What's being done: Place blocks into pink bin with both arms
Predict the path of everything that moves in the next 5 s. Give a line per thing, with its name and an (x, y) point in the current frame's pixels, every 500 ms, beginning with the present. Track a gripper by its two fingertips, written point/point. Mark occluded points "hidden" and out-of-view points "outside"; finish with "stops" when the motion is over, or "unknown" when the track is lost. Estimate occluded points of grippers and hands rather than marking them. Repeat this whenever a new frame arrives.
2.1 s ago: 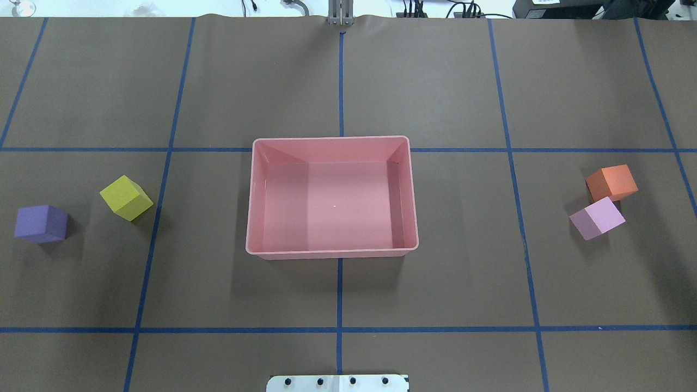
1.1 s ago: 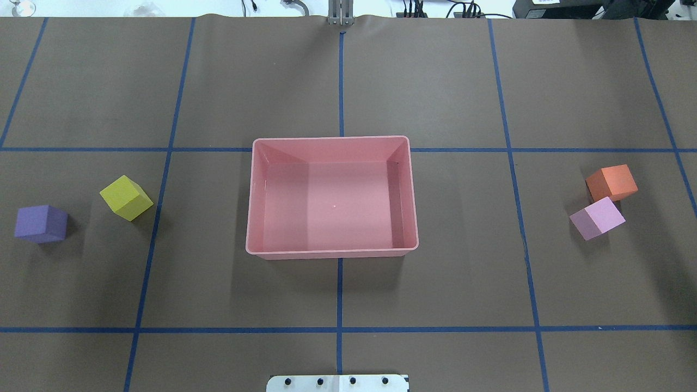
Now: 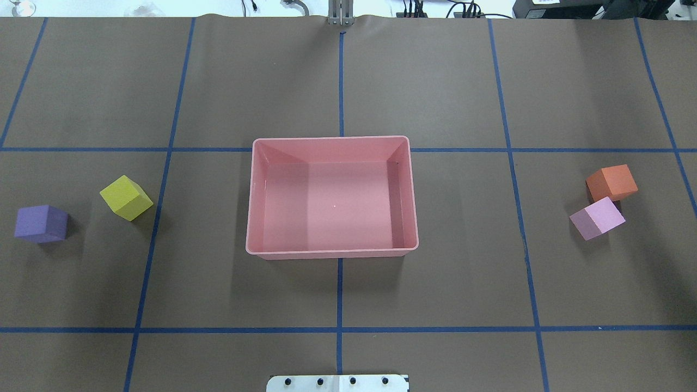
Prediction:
light pink block: (597, 219) (597, 219) (597, 219) (597, 219) (597, 219) (597, 219) (597, 219) (592, 213) (584, 204) (576, 195) (494, 162)
robot's right gripper: outside (673, 180)/outside (644, 203)/(680, 195) (622, 217)/(658, 208) (609, 216)/(644, 205) (598, 218)/(632, 207) (592, 221)/(625, 209) (592, 222)/(622, 211) (594, 221)/(614, 213) (576, 199)/(596, 194) (485, 161)/(508, 163)

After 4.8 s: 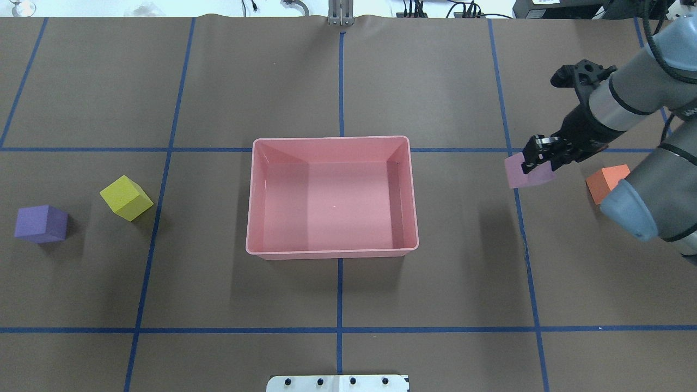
light pink block: (528, 169) (442, 154) (403, 158) (381, 182) (374, 189) (366, 191) stops
yellow block: (126, 198) (126, 198) (126, 198) (126, 198) (126, 198) (126, 198) (125, 200) (123, 202) (166, 188) (217, 171) (268, 158)
robot's left gripper: outside outside (29, 151)/(67, 131) (89, 184)/(128, 164) (94, 194)/(133, 174) (97, 199)/(135, 179) (98, 203)/(135, 184) (104, 204)/(133, 189) (121, 199)/(143, 187) (176, 163)/(197, 145) (252, 160)/(271, 143)
robot's right gripper: (526, 170)/(547, 169) (429, 149)/(452, 154) (382, 161)/(406, 167) (371, 181)/(394, 186) (365, 187)/(388, 192) (357, 183)/(393, 193) (354, 180)/(395, 191) (354, 178)/(395, 190) (374, 165)/(415, 178) (427, 140)/(468, 157) (494, 132)/(534, 146)

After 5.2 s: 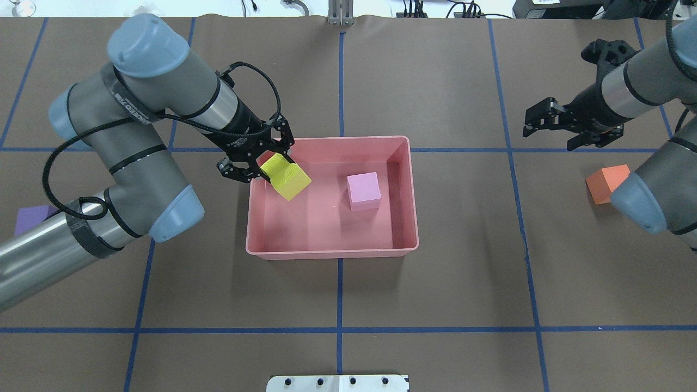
yellow block: (285, 176) (296, 199) (298, 202) (305, 207) stops
orange block: (611, 184) (611, 184) (611, 184) (611, 184) (611, 184) (611, 184) (610, 184) (593, 166) (554, 134) (481, 171) (409, 208)
robot's left gripper: (272, 179)/(291, 163) (284, 200)/(303, 186) (284, 204)/(304, 188) (280, 205)/(306, 185) (275, 207)/(309, 181) (275, 206)/(310, 180) (276, 202)/(311, 176) (227, 192)/(266, 168) (86, 191)/(128, 188) outside/(35, 178) outside/(17, 170)
robot's right gripper: (528, 133)/(569, 145) (580, 154)/(622, 159) (595, 170)/(637, 169) (600, 176)/(640, 170) (602, 180)/(641, 173) (598, 180)/(637, 173) (600, 180)/(627, 176) (583, 157)/(605, 156) (514, 123)/(539, 127) (410, 164)/(435, 173) (368, 208)/(393, 216)

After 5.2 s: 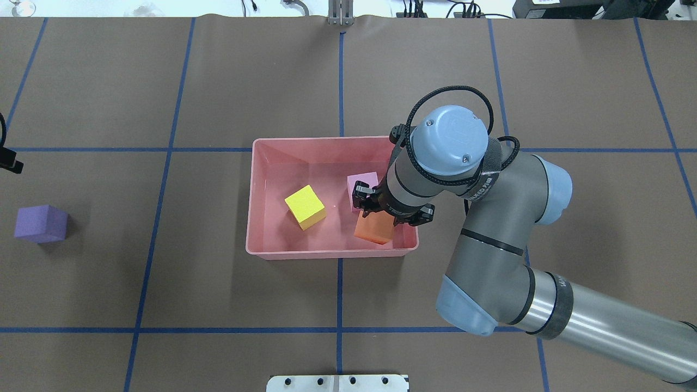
orange block: (375, 225) (371, 229) (361, 224) stops
purple block: (41, 224) (41, 224) (41, 224) (41, 224) (41, 224) (41, 224) (41, 224) (59, 216) (136, 211) (225, 206) (284, 207)
robot's left gripper: outside/(18, 168) outside/(24, 168) (9, 199)/(54, 194) (19, 214)/(63, 209) (14, 217)/(59, 212) (10, 223)/(55, 216) (12, 225)/(55, 218) (38, 217)/(64, 212) (116, 181)/(139, 169) (220, 180)/(242, 163) (274, 213)/(296, 197)
robot's right gripper: (367, 213)/(393, 221) (362, 216)/(388, 224) (349, 204)/(392, 217) (354, 193)/(396, 207) (356, 189)/(398, 204) (358, 182)/(401, 197) (370, 172)/(413, 189) (393, 155)/(436, 175) (478, 136)/(520, 157) (543, 134)/(585, 150) (548, 136)/(591, 151)

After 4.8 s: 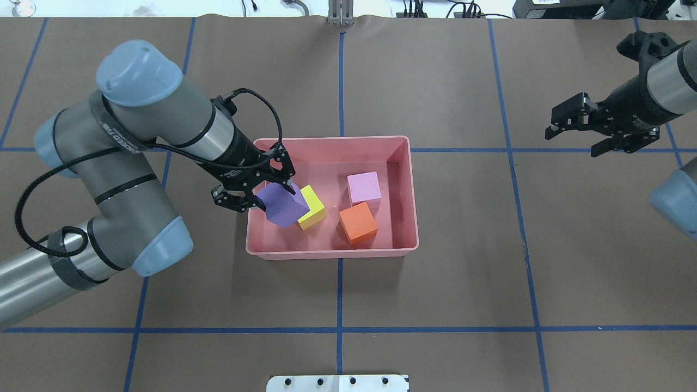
purple block: (282, 204) (286, 216) (285, 234) stops
robot's left gripper: (267, 206)/(289, 190) (273, 216)/(296, 200) (258, 215)/(296, 188) (177, 210)/(218, 188) (29, 187)/(74, 182) outside outside stops
robot's right gripper: (548, 135)/(590, 151) (548, 136)/(591, 151) (551, 133)/(593, 149) (592, 130)/(635, 143) (671, 143)/outside outside outside outside stops

